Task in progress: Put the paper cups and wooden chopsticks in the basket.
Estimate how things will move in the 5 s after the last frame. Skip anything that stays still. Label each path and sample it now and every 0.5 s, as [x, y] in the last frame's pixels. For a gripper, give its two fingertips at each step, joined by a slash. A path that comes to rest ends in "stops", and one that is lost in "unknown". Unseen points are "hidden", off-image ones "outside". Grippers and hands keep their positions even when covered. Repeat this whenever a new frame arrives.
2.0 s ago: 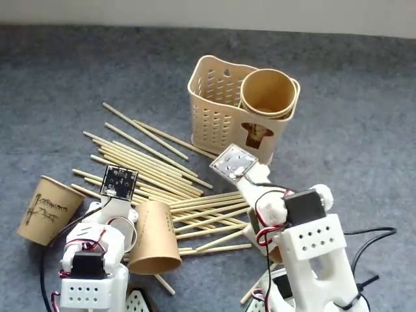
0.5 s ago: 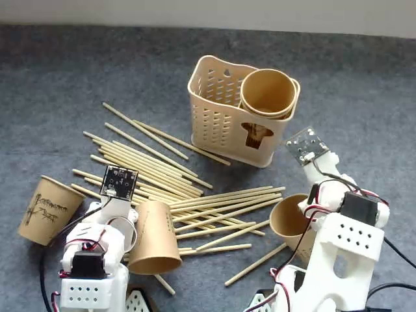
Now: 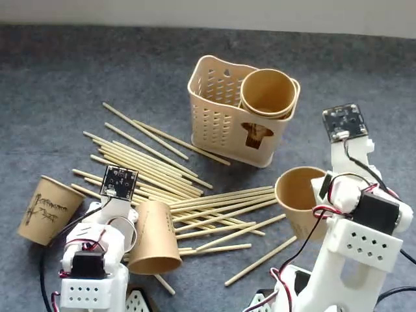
brown paper cup: [304, 203] [307, 157] [305, 100] [291, 57] [281, 70] [269, 92] [266, 97] stops
brown paper cup: [155, 239] [155, 239] [155, 239] [155, 239] [155, 239] [155, 239] [155, 239] [155, 239] [165, 242] [175, 243] [177, 243]
left gripper: [112, 218]/[120, 219] [112, 218]/[120, 219] [112, 218]/[120, 219] [112, 218]/[120, 219] [112, 218]/[120, 219] [112, 218]/[120, 219] [112, 218]/[120, 219] [112, 218]/[120, 219] [121, 218]/[129, 220] [127, 216]/[134, 219] [124, 204]/[135, 215]
right gripper: [325, 190]/[333, 189] [331, 150]/[342, 151] [334, 96]/[347, 99] [323, 52]/[333, 54] [307, 61]/[317, 63] [295, 83]/[311, 84] [295, 127]/[310, 128] [286, 167]/[298, 169] [278, 176]/[288, 177] stops

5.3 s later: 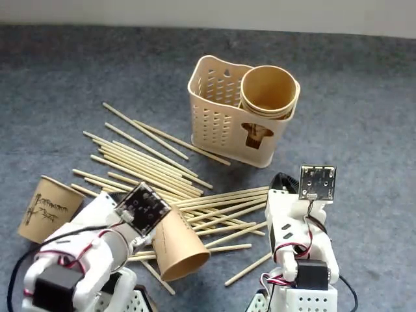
brown paper cup: [177, 243] [177, 243] [175, 238] [171, 229] [162, 209] [158, 199] [152, 185] [142, 208] [145, 205] [141, 200] [137, 194]
wooden chopstick: [216, 196] [216, 196] [216, 195] [215, 192] [214, 181] [213, 175] stops
left gripper: [122, 196]/[135, 212] [140, 218]/[160, 244] [141, 223]/[161, 247] [140, 225]/[159, 244] [134, 217]/[152, 229] [134, 209]/[150, 219] [130, 192]/[143, 201] [119, 182]/[136, 199] [102, 197]/[122, 217] [107, 200]/[123, 215] [112, 202]/[124, 214]

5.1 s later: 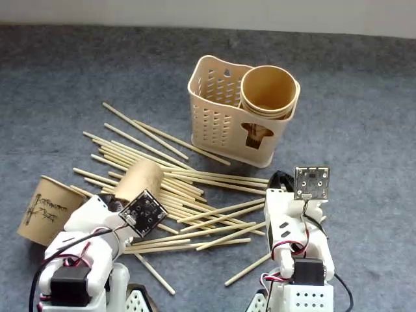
brown paper cup: [136, 193] [121, 197] [106, 201] [102, 201] stops
brown paper cup with bamboo print: [50, 210] [50, 210] [50, 210] [50, 210] [50, 210] [49, 211] [44, 215] [49, 202] [56, 185] [121, 142] [201, 92]
left gripper: [112, 203]/[124, 213] [95, 196]/[111, 210] [78, 190]/[97, 207] [59, 185]/[81, 196] [41, 182]/[65, 184] [36, 184]/[55, 186] [40, 193]/[48, 195] [41, 178]/[48, 179] [42, 158]/[49, 158] [101, 120]/[109, 120] [175, 77]/[184, 78]

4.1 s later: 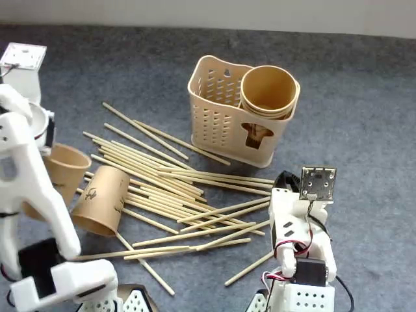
brown paper cup: [101, 201] [101, 201] [101, 201] [101, 201] [101, 201] [101, 201] [101, 201] [101, 201] [101, 201] [103, 201] [113, 200]
brown paper cup with bamboo print: [57, 182] [137, 132] [217, 82] [267, 60] [272, 81] [270, 89] [268, 93] stops
left gripper: [42, 154]/[49, 154] [116, 111]/[124, 112] [190, 68]/[198, 70] [237, 50]/[246, 52] [244, 70]/[252, 72] [226, 83]/[246, 88] [163, 105]/[186, 112] [89, 149]/[109, 159] [62, 190]/[79, 204] [67, 208]/[83, 222] [86, 212]/[99, 223]

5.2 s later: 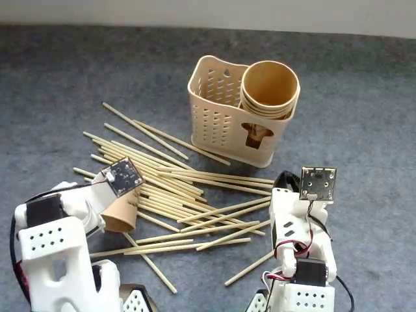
brown paper cup: [118, 199] [132, 196] [146, 194] [153, 182] [153, 171] [181, 134] [223, 104] [259, 95] [270, 89] [278, 87] [273, 86]
left gripper: [95, 212]/[107, 221] [110, 209]/[121, 216] [126, 206]/[134, 210] [130, 193]/[138, 197] [125, 182]/[133, 187] [148, 147]/[155, 152] [186, 119]/[193, 123] [222, 109]/[229, 113] [236, 98]/[244, 102] [243, 87]/[253, 91] [239, 79]/[248, 83]

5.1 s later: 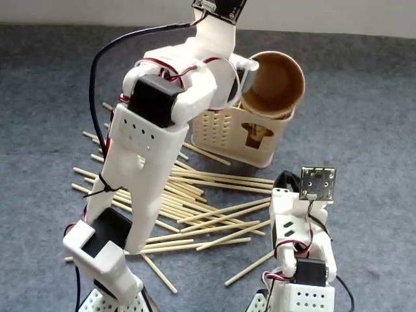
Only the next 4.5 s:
brown paper cup: [272, 86] [272, 84] [269, 90] [269, 94] stops
left gripper: [239, 77]/[248, 81] [230, 75]/[247, 81] [236, 82]/[253, 90] [241, 102]/[252, 109] [213, 105]/[226, 112] [146, 119]/[161, 123] [113, 145]/[127, 148] [106, 170]/[120, 171] [100, 194]/[113, 195] [96, 209]/[109, 209]
right gripper: [283, 172]/[291, 174] [280, 172]/[288, 174] [280, 172]/[288, 174] [280, 172]/[288, 174] [280, 172]/[288, 174] [283, 174]/[291, 175] [294, 181]/[302, 183] [302, 194]/[310, 197] [310, 207]/[318, 211] [315, 215]/[322, 219]

